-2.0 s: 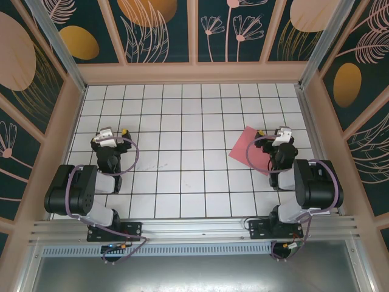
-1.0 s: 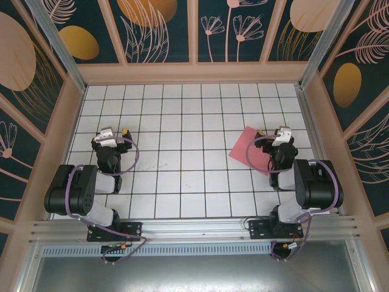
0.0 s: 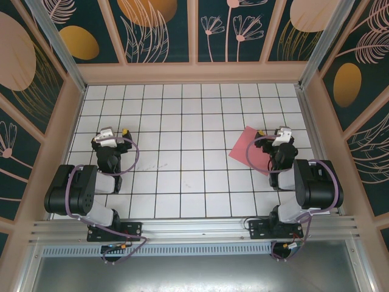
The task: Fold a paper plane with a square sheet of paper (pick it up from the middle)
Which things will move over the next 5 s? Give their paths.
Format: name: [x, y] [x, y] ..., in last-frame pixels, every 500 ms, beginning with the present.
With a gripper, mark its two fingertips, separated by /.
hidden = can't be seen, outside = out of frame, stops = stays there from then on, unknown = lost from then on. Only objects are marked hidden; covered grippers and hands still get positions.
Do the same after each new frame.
pink square sheet of paper: [255, 150] [255, 150] [255, 150] [241, 151] [227, 152] [212, 153] stops
robot's left gripper: [102, 135]/[123, 130] [102, 135]/[123, 130] [94, 128]/[115, 120] [118, 135]/[132, 125] [131, 145]/[142, 136] [129, 149]/[139, 139] [127, 150]/[136, 138] [130, 150]/[139, 140] [137, 151]/[145, 141] stops
robot's right gripper: [262, 131]/[282, 133] [262, 131]/[282, 133] [268, 106]/[287, 114] [244, 133]/[255, 142] [220, 137]/[232, 142] [198, 142]/[212, 145] [210, 146]/[223, 150] [208, 146]/[223, 150] [202, 146]/[222, 147] [202, 150]/[221, 150] [203, 150]/[219, 150]

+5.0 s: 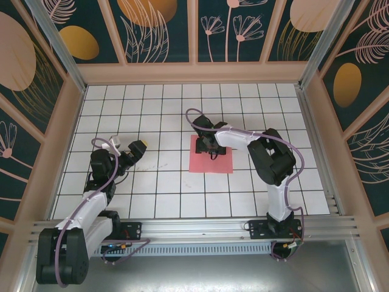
pink square sheet of paper: [211, 154] [211, 154] [194, 144] [199, 152] [203, 152] [207, 154] stops
robot's left gripper: [137, 152]/[146, 143] [138, 152]/[146, 144] [139, 153]/[146, 144] [166, 156]/[172, 149] [186, 156]/[193, 151] [196, 154]/[200, 151] [200, 153]/[203, 151] [203, 148]/[203, 148] [204, 145]/[204, 145] [201, 149]/[203, 146] [188, 144]/[195, 140]
robot's right gripper: [203, 150]/[219, 150] [205, 150]/[215, 150] [194, 138]/[199, 139] [201, 145]/[206, 149] [206, 146]/[215, 151] [210, 148]/[220, 153] [211, 147]/[221, 154] [214, 144]/[224, 151] [217, 146]/[225, 151] [215, 148]/[222, 153] [214, 148]/[223, 152]

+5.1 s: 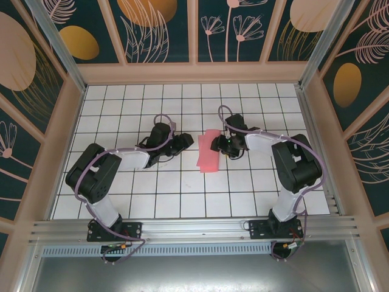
robot's left gripper: [186, 145]/[193, 141] [185, 148]/[192, 144] [186, 149]/[192, 145] [187, 148]/[193, 144] [187, 148]/[194, 144] [188, 148]/[194, 144] [189, 148]/[195, 144] [190, 146]/[195, 143] [195, 143]/[195, 143] [205, 143]/[205, 143] [204, 150]/[204, 149]

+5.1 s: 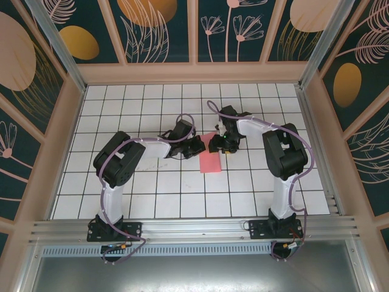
robot's right gripper: [213, 153]/[224, 153] [212, 152]/[224, 153] [221, 134]/[226, 136] [213, 142]/[214, 142] [212, 147]/[212, 147] [211, 149]/[211, 149] [215, 155]/[216, 155] [216, 155]/[216, 155] [218, 160]/[218, 160] [217, 158]/[217, 158] [218, 164]/[218, 164]

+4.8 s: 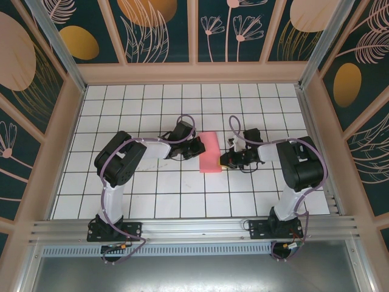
robot's right gripper: [218, 164]/[218, 164] [216, 163]/[217, 163] [218, 168]/[218, 168] [218, 169]/[218, 169] [218, 170]/[218, 170] [220, 171]/[220, 171] [216, 148]/[217, 148] [218, 149]/[218, 149] [218, 139]/[218, 139] [219, 143]/[219, 143] [218, 134]/[218, 134]

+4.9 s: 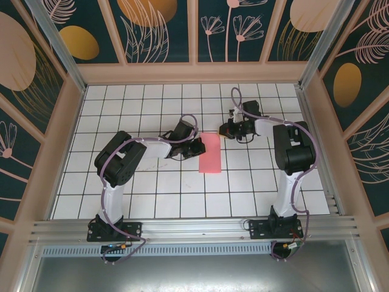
robot's right gripper: [218, 133]/[218, 134] [218, 137]/[218, 137] [219, 132]/[219, 132] [215, 137]/[216, 137] [217, 139]/[217, 139] [217, 138]/[217, 138] [218, 137]/[218, 137] [223, 132]/[223, 132] [215, 141]/[216, 142] [216, 143]/[217, 143] [215, 153]/[216, 154]

